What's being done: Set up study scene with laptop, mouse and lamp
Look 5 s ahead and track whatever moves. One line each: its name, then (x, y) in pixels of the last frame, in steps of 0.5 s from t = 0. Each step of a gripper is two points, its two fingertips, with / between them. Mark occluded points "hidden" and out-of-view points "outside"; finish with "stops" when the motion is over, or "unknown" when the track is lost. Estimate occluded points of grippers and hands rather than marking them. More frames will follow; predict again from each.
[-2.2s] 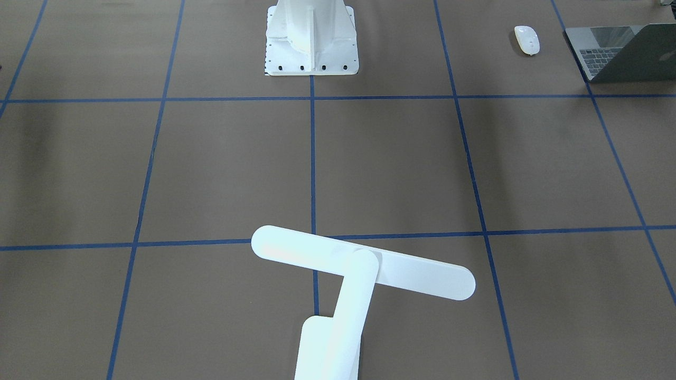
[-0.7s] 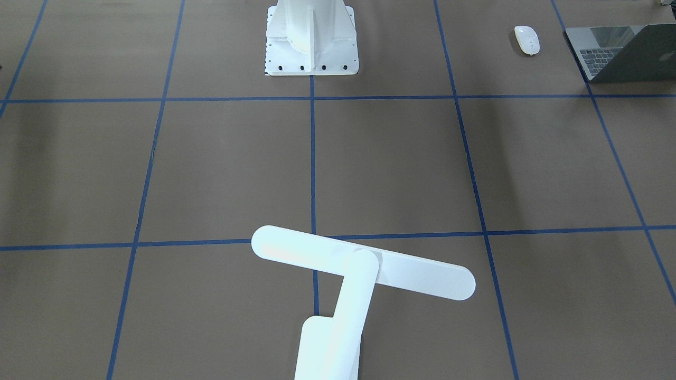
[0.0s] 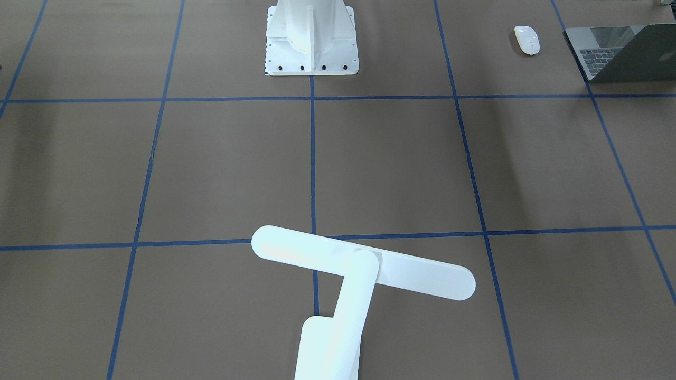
grey laptop: (632, 53) (632, 53) (632, 53) (632, 53) (632, 53) (632, 53) (632, 53) (632, 53) (632, 53) (632, 53) (640, 75)

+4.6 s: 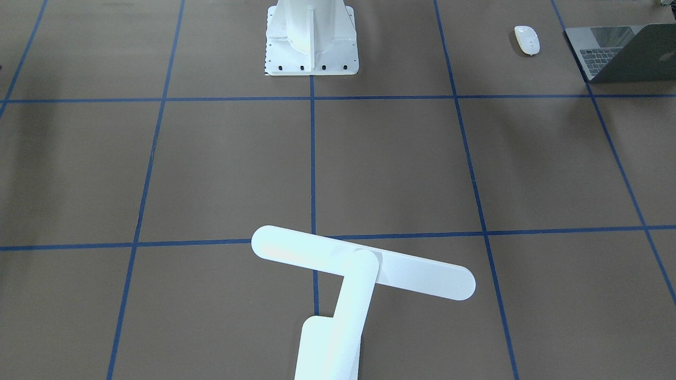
grey laptop: (632, 53) (642, 82) (652, 110) (631, 136) (542, 153) (478, 170) (414, 187) (364, 201) (363, 205) (361, 207) (359, 209)
robot's left gripper: outside outside outside outside (559, 124)/(560, 125) (410, 135)/(410, 136) (371, 183)/(371, 185) (370, 205)/(370, 206) (371, 216)/(371, 218) (376, 223)/(376, 225) (374, 227)/(375, 230)

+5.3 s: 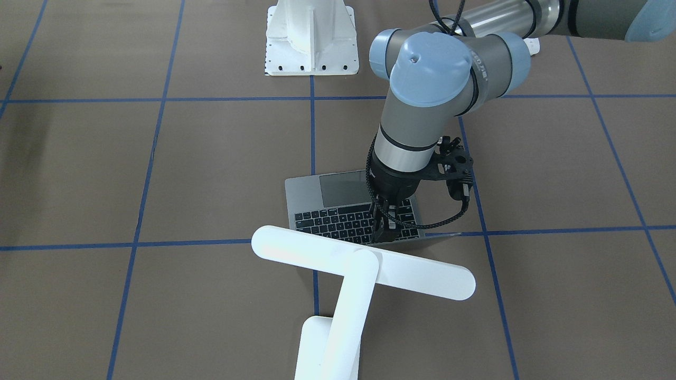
robot's left gripper: (375, 221)/(376, 235) (401, 176)/(400, 207) (445, 137)/(439, 162) stops

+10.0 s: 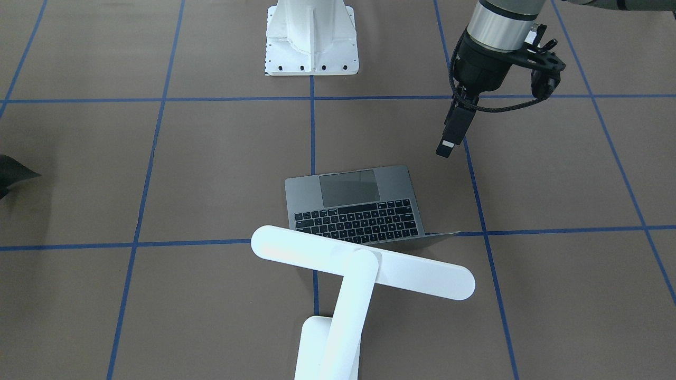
black mouse pad: (8, 174) (70, 191) (132, 207) (168, 216) (183, 220) (191, 224) (196, 229) (200, 233) stops
robot's left gripper: (450, 128)/(442, 155) (453, 130)/(445, 157) (459, 131)/(450, 159) (463, 132)/(456, 159) (464, 132)/(457, 159) (466, 130)/(458, 158) (467, 128)/(459, 157) (467, 127)/(460, 156) (471, 123)/(462, 150) (487, 116)/(471, 140) (500, 105)/(468, 120)
robot's right gripper: outside (63, 199)/(63, 199) (131, 211)/(131, 211) (173, 220)/(173, 220) (196, 229)/(195, 229) (215, 230)/(201, 239) (224, 234)/(209, 242) (230, 239)/(215, 245) (203, 237)/(189, 242) (149, 214)/(134, 216) (69, 202)/(46, 207)

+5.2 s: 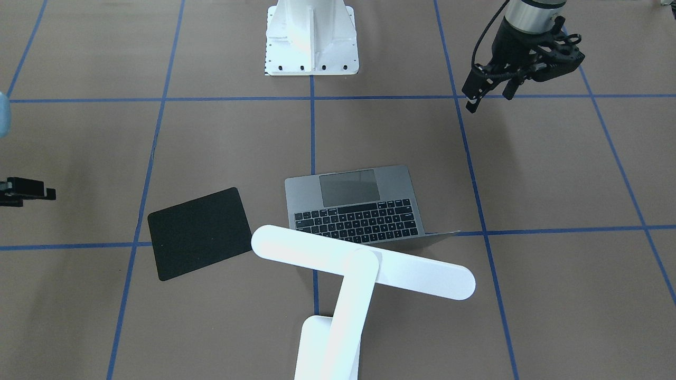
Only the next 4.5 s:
robot's left gripper: (507, 98)/(473, 109) (536, 82)/(502, 85) (544, 71)/(512, 73) (535, 69)/(506, 72) (538, 64)/(509, 66) (551, 60)/(524, 62) (548, 57)/(520, 59) (542, 51)/(515, 53) (549, 46)/(521, 49) (542, 43)/(515, 46)
robot's right gripper: (51, 192)/(21, 199) (22, 167)/outside (21, 164)/outside (23, 162)/outside (24, 163)/outside (26, 163)/outside (31, 165)/outside (35, 165)/outside (41, 163)/outside (43, 163)/outside

